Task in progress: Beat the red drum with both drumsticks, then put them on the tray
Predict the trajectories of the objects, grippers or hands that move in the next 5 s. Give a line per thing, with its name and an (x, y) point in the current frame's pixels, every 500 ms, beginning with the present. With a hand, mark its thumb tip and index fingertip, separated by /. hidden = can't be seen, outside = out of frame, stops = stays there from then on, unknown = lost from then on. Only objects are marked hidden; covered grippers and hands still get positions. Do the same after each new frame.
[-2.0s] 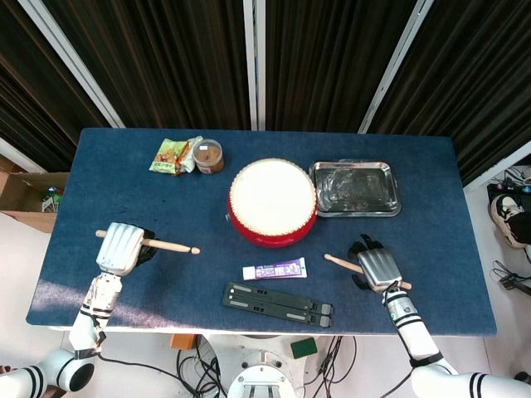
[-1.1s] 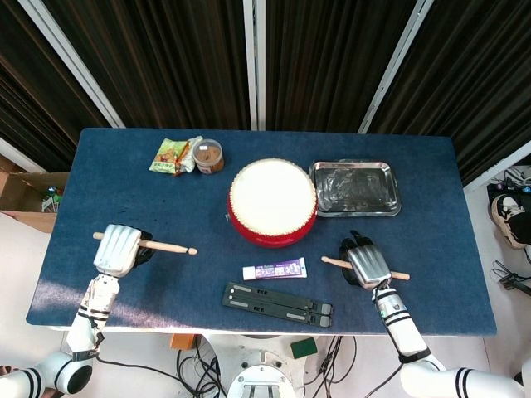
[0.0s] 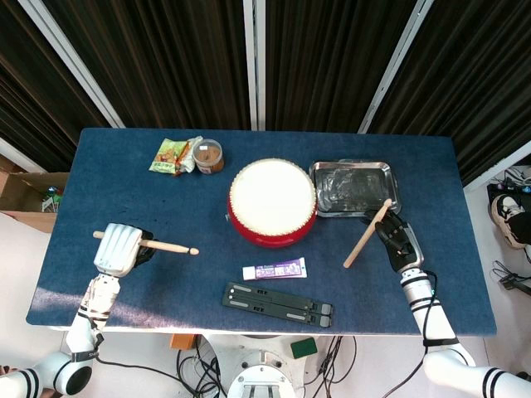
wooden drumstick: (146, 243) (144, 245) (144, 246) (146, 246) (145, 248) (146, 248) (154, 242) (189, 214) (204, 192) (208, 189) (216, 192)
wooden drumstick: (368, 233) (368, 228) (373, 235) (375, 241) (366, 239) (341, 244) (351, 243) (357, 208) (336, 192) (338, 172) (334, 164)
left robot hand: (154, 242)/(145, 246) (152, 244)/(144, 248) (152, 245)/(144, 250) (154, 245)/(145, 250) (153, 247)/(144, 251) (153, 247)/(145, 251) (161, 240)/(152, 245) (195, 212)/(186, 216) (209, 192)/(200, 194) (210, 190)/(203, 193) (217, 191)/(210, 194)
right robot hand: (377, 224)/(367, 216) (371, 224)/(356, 219) (363, 240)/(352, 232) (348, 250)/(341, 244) (334, 257)/(335, 248) (327, 254)/(332, 247) (347, 248)/(354, 242) (354, 213)/(361, 207) (334, 195)/(341, 190) (337, 178)/(344, 173) (334, 170)/(341, 166)

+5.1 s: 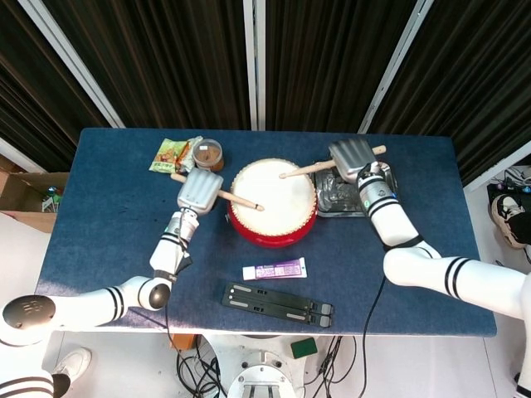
wooden drumstick: (217, 192) (215, 184) (216, 182) (214, 187) (193, 177) (186, 184) (184, 186) (198, 187) (216, 190) (231, 187) (240, 185)
wooden drumstick: (333, 163) (330, 167) (329, 171) (330, 165) (349, 175) (390, 178) (359, 186) (353, 195) stops
left robot hand: (218, 192)/(212, 195) (216, 184)/(209, 187) (216, 182)/(209, 185) (215, 187)/(208, 190) (198, 179)/(189, 181) (192, 183)/(183, 188) (190, 184)/(181, 189) (202, 187)/(193, 190) (220, 191)/(211, 193) (235, 187)/(226, 190) (244, 186)/(236, 189)
right robot hand: (333, 169)/(340, 165) (331, 173)/(339, 169) (330, 176)/(338, 172) (332, 171)/(339, 167) (350, 180)/(358, 176) (390, 184)/(397, 179) (359, 191)/(364, 184) (355, 201)/(353, 180) (352, 203)/(346, 165) (324, 204)/(315, 162) (280, 203)/(273, 175)

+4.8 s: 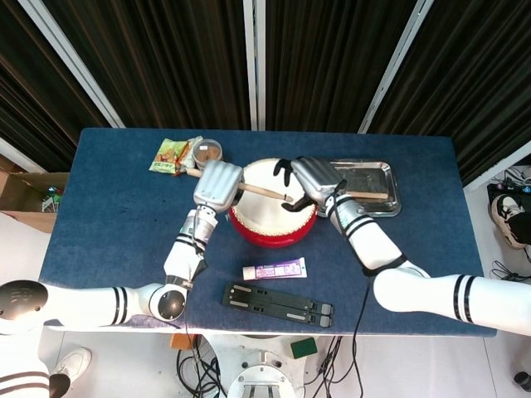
wooden drumstick: (239, 185) (243, 186) (248, 187) (252, 187) (253, 187) (252, 187) (257, 185) (295, 180) (348, 180) (361, 193) (355, 203)
left robot hand: (243, 186)/(235, 188) (246, 187)/(239, 189) (251, 187)/(243, 190) (254, 188)/(247, 191) (255, 188)/(248, 191) (253, 188)/(247, 190) (247, 198)/(254, 168) (224, 188)/(231, 146) (189, 185)/(190, 142) (158, 198)/(154, 156) (145, 207)/(138, 166)
right robot hand: (283, 206)/(275, 173) (275, 198)/(269, 179) (272, 200)/(267, 183) (269, 200)/(266, 185) (268, 198)/(265, 187) (267, 195)/(266, 187) (276, 194)/(275, 184) (316, 189)/(312, 176) (365, 189)/(364, 178) (379, 200)/(378, 190) (374, 209)/(369, 196)

